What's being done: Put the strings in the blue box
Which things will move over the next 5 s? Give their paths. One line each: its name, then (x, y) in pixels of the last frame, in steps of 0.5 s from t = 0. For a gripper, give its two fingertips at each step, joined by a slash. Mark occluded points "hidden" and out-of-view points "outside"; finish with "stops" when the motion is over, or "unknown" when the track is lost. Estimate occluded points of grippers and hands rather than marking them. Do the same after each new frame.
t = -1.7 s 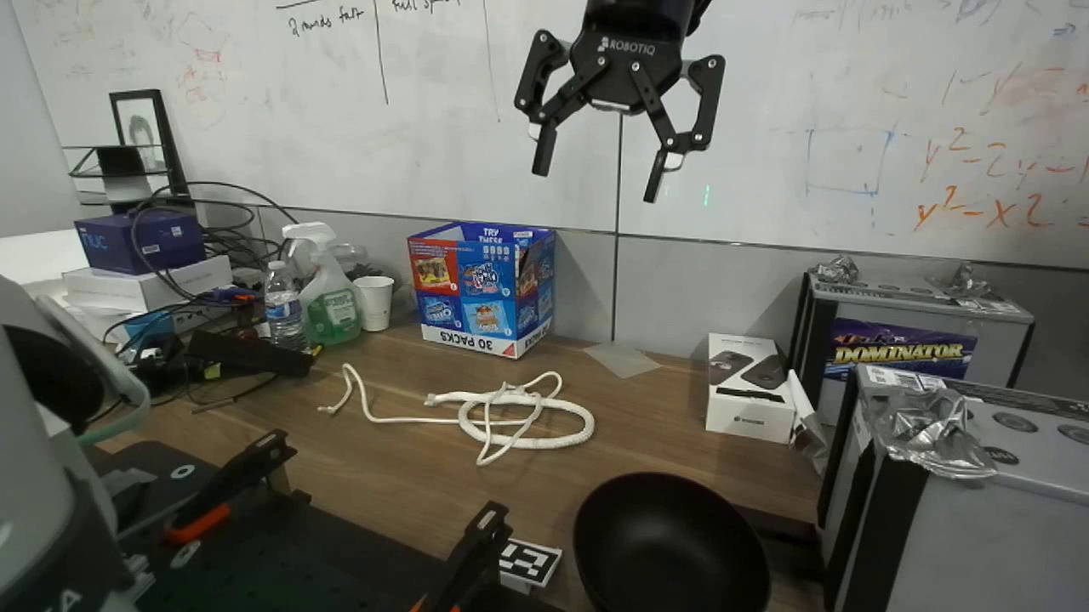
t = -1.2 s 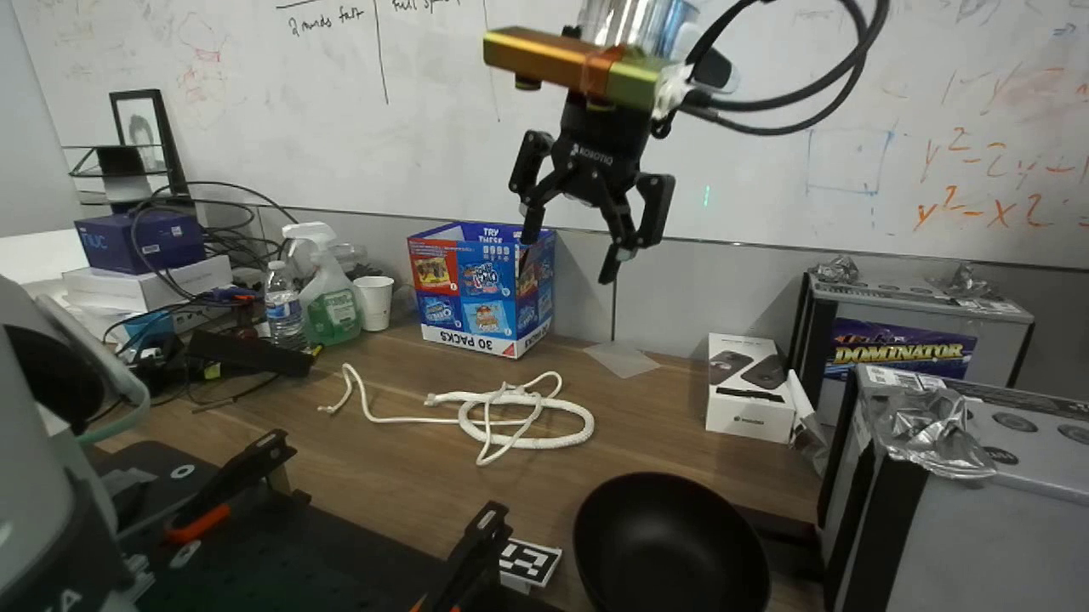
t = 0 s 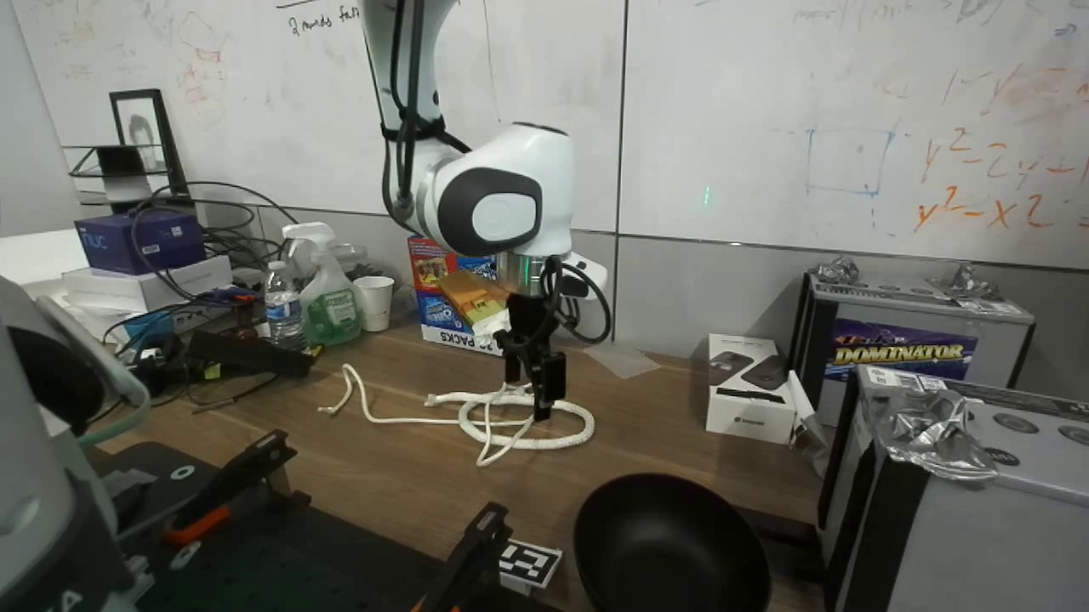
thick white rope: (521, 418) (521, 418) (521, 418) (521, 418) (521, 418) (521, 418) (521, 418) (521, 418) (521, 418) (523, 416) (538, 404)
gripper: (541, 413)/(512, 381) (544, 401)/(522, 370) (513, 401)/(502, 367) (512, 411)/(509, 376) (535, 414)/(533, 380) (539, 420)/(535, 387) (536, 424)/(531, 392) (537, 424)/(532, 392) (540, 420)/(536, 399) (540, 408)/(539, 404) (552, 405)/(550, 401)

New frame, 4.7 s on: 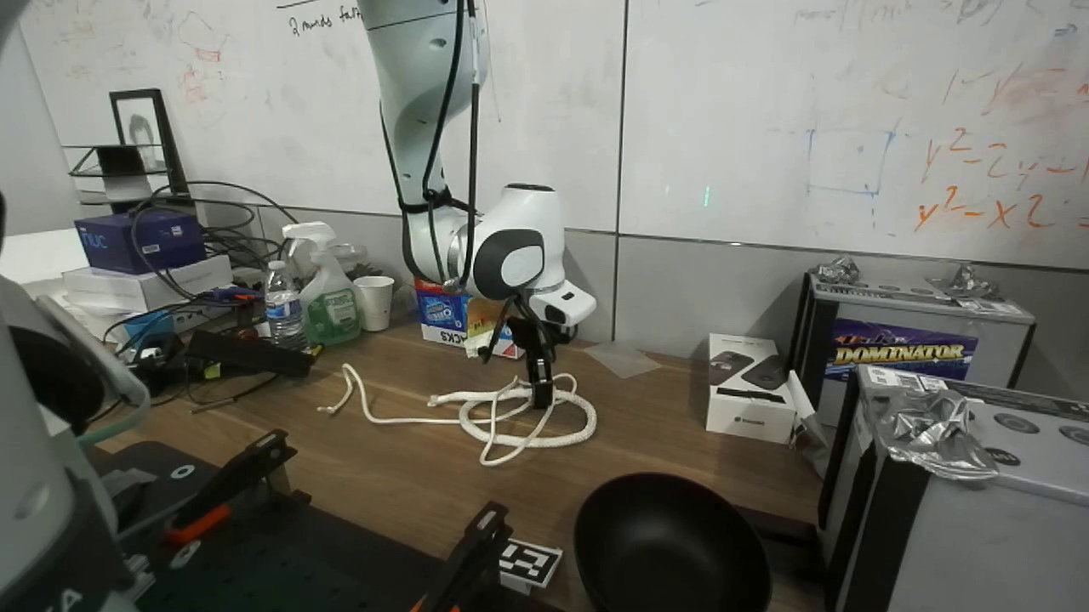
thick white rope: (524, 415) (545, 399) (563, 372) (550, 306) (529, 268) (515, 276) (508, 278) (510, 273) (516, 275) (521, 274) (526, 272)
thin white string: (456, 413) (467, 405) (478, 384) (479, 352) (470, 343) (465, 350) stops
gripper: (540, 408)/(539, 404) (564, 396)/(562, 391) (577, 334)/(574, 330) (553, 233)/(550, 230) (505, 186)/(501, 183) (434, 217)/(431, 214) (460, 237)/(457, 234) (473, 225)/(470, 222) (492, 233)/(489, 231) (511, 251)/(500, 243) (520, 253)/(492, 234)

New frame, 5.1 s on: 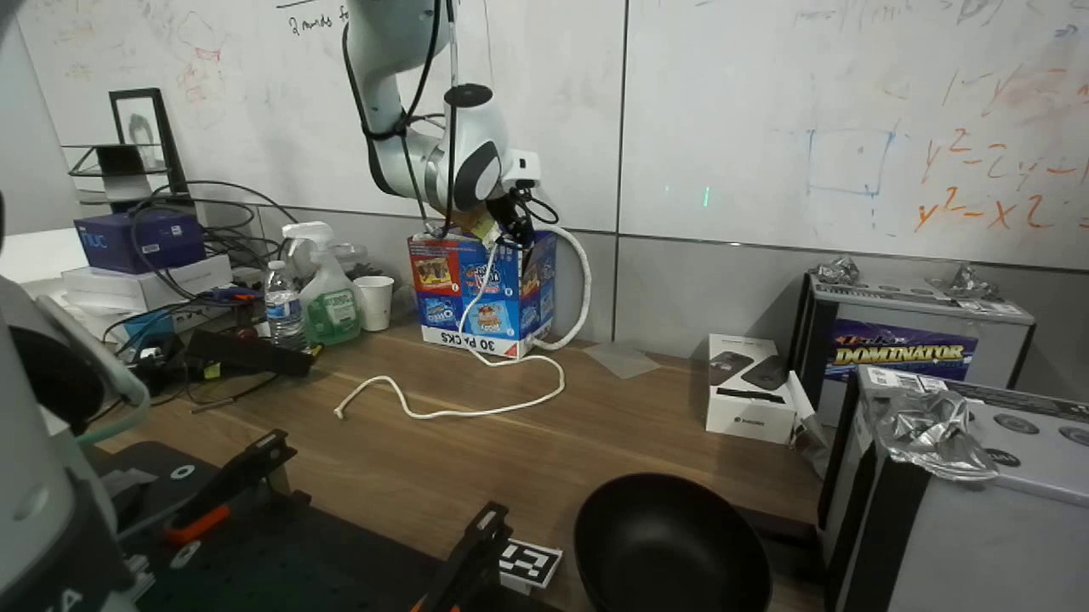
gripper: (521, 248)/(491, 229) (509, 224)/(477, 206) (530, 235)/(494, 222) (536, 300)/(495, 287) (489, 368)/(456, 345) (468, 411)/(447, 375) (448, 447)/(429, 408) (448, 446)/(427, 408) (450, 441)/(430, 404) (454, 439)/(435, 404) (458, 434)/(447, 416)

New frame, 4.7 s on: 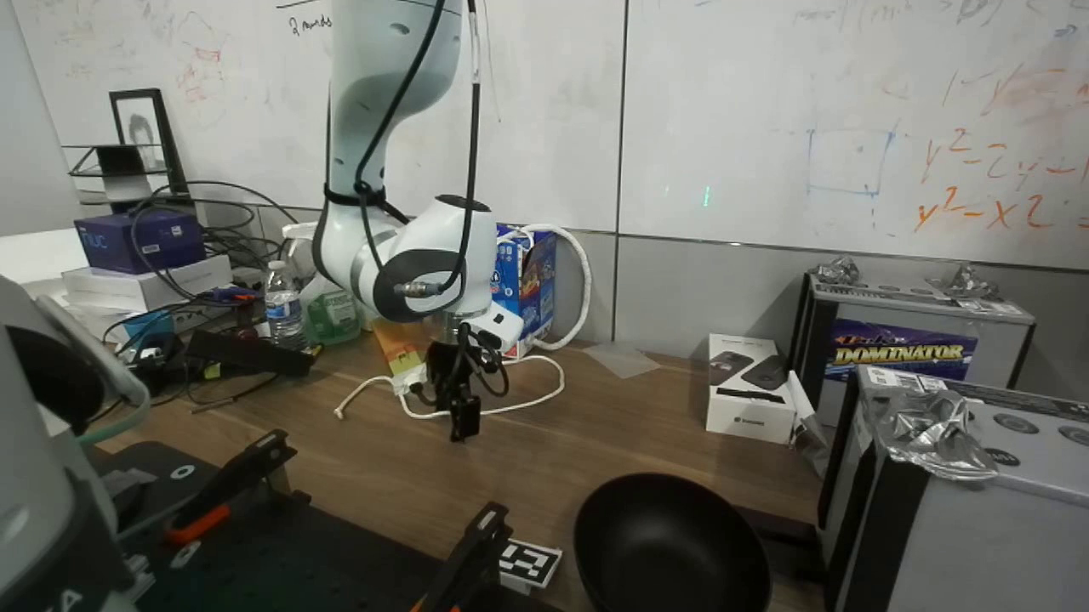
thick white rope: (528, 272) (528, 272) (528, 272) (528, 272) (528, 272) (528, 272) (528, 272) (528, 272) (534, 276) (543, 281) (546, 283)
thin white string: (465, 354) (465, 354) (467, 352) (474, 343) (491, 325) (495, 286) (501, 269) (505, 274) (505, 288) (505, 304) (504, 307)
gripper: (458, 439)/(442, 411) (453, 424)/(449, 417) (458, 420)/(456, 416) (494, 364)/(491, 361) (502, 271)/(499, 268) (478, 193)/(476, 190) (492, 159)/(490, 156) (521, 170)/(519, 166) (505, 212)/(504, 209) (490, 260)/(489, 257) (488, 280)/(487, 277)

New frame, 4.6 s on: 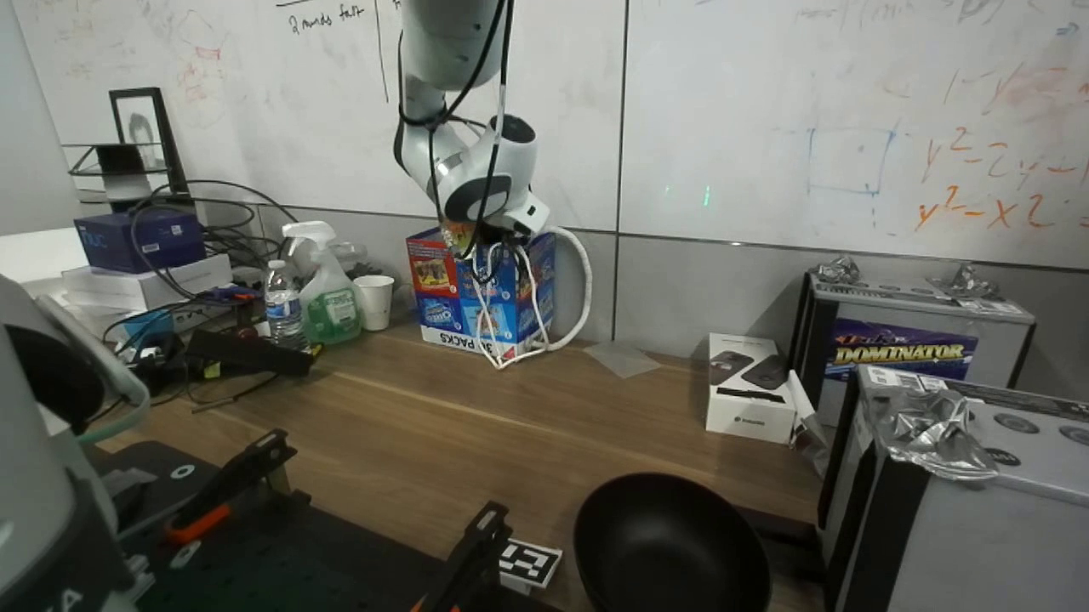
gripper: (489, 270)/(488, 267) (489, 279)/(487, 276) (492, 283)/(485, 272) (499, 284)/(479, 260) (503, 266)/(475, 250) (507, 244)/(475, 238) (507, 230)/(476, 231) (516, 224)/(485, 231) (504, 235)/(471, 243) (524, 280)/(476, 285) (524, 326)/(466, 326)

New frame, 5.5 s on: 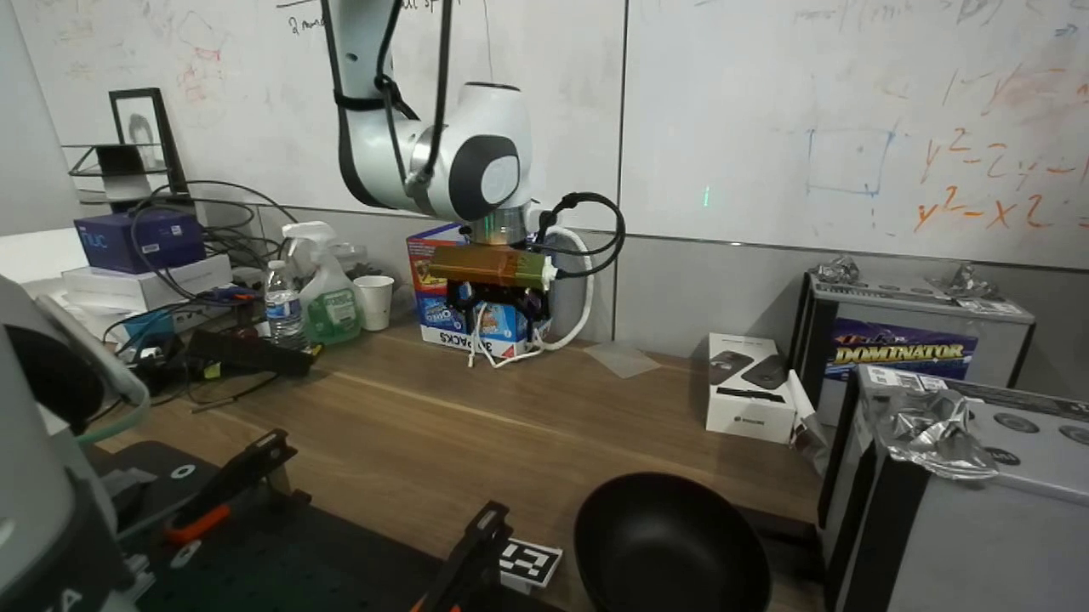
thin white string: (500, 304) (500, 304) (500, 304) (500, 304) (500, 304) (500, 304) (501, 304) (502, 304) (496, 294) (483, 277) (471, 261)
gripper: (526, 336)/(471, 331) (552, 348)/(501, 344) (559, 342)/(510, 339) (563, 340)/(516, 336) (565, 341)/(517, 337) (562, 345)/(522, 341) (549, 345)/(537, 344) (546, 329)/(540, 328) (525, 270)/(520, 270) (488, 198)/(484, 198) (451, 153)/(448, 152)

